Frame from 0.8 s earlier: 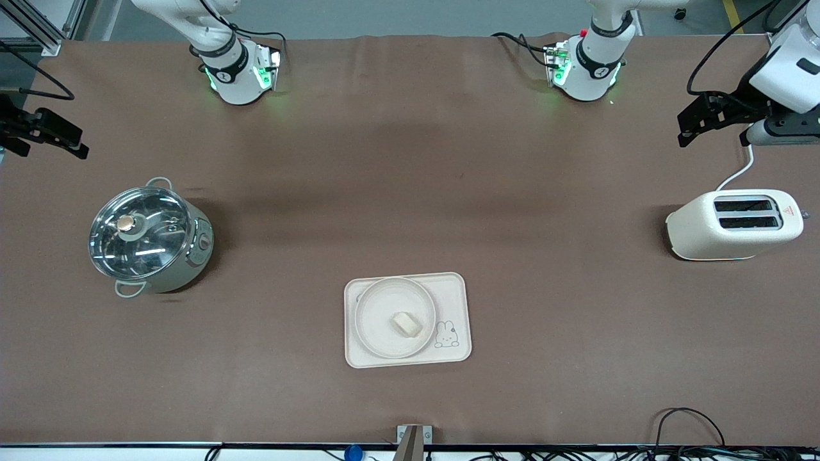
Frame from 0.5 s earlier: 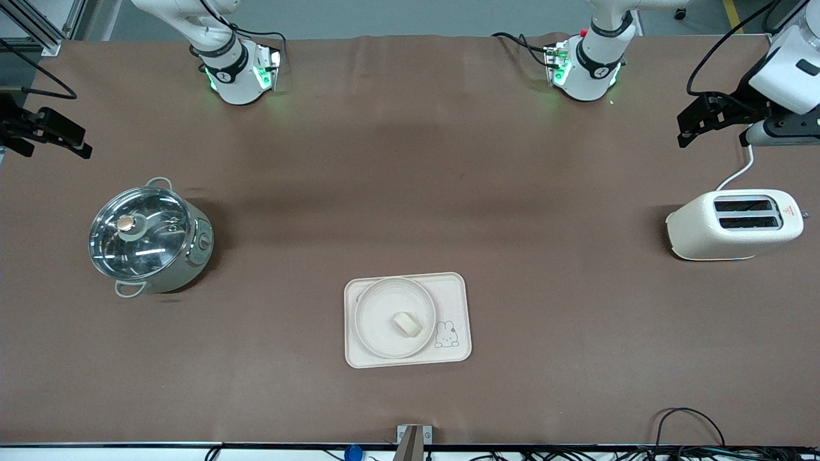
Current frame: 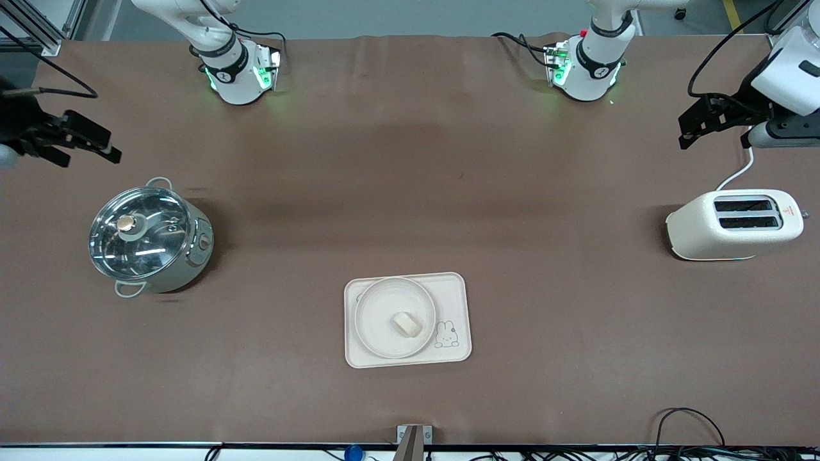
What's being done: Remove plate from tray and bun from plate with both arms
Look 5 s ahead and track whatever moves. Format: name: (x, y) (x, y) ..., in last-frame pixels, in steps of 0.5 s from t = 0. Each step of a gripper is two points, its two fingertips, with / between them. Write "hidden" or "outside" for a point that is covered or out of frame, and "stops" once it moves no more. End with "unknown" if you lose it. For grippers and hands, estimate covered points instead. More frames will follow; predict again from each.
round cream plate: (395, 318) (395, 318) (395, 318) (395, 318) (395, 318) (400, 313) (408, 285) (410, 242) (406, 230) stops
small white bun: (406, 324) (406, 324) (406, 324) (406, 324) (406, 324) (413, 318) (421, 290) (423, 248) (419, 237) (419, 237) hidden
robot's left gripper: (684, 145)/(741, 144) (682, 148)/(739, 147) (682, 147)/(738, 147) (682, 148)/(738, 147) (682, 148)/(738, 147) (686, 148)/(742, 147) (686, 148)/(743, 146) (683, 148)/(740, 147) (624, 185)/(673, 178) (505, 233)/(545, 220) (422, 240)/(454, 225)
robot's right gripper: (71, 163)/(118, 159) (178, 229)/(221, 225) (271, 276)/(305, 279) (334, 290)/(365, 296) (352, 304)/(371, 308) (365, 310)/(366, 310) (366, 289)/(367, 289) (372, 232)/(374, 232) (362, 217)/(380, 217) (256, 226)/(292, 228) (157, 227)/(201, 228)

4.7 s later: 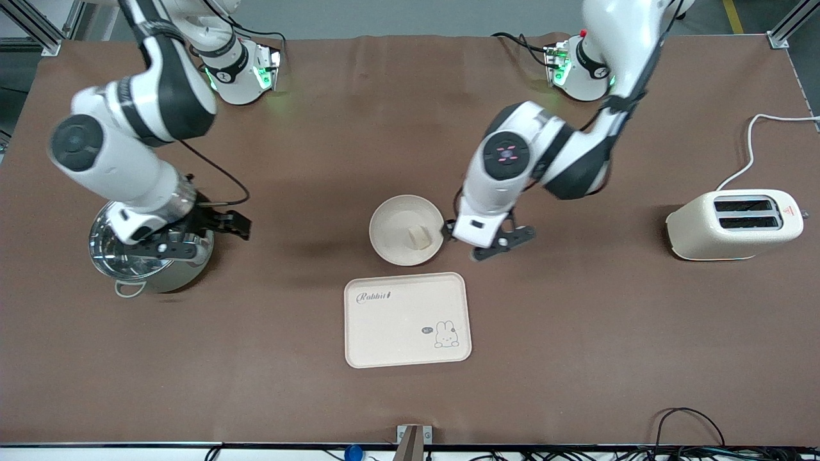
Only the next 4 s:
small white bun: (419, 237) hidden hidden hidden (565, 288) (569, 293) stops
robot's left gripper: (454, 237)/(489, 222) (408, 244)/(436, 229) (409, 245)/(427, 235) (422, 256)/(428, 252) (540, 295)/(548, 289) (569, 306)/(579, 295) (577, 317)/(606, 296) (667, 295)/(711, 280) (706, 207)/(760, 202)
robot's right gripper: (205, 234)/(245, 236) (116, 221)/(163, 222) (66, 192)/(120, 193) (74, 168)/(128, 168) (97, 153)/(150, 150) (42, 78)/(101, 83) (21, 118)/(76, 124) outside/(51, 124) (33, 117)/(85, 122)

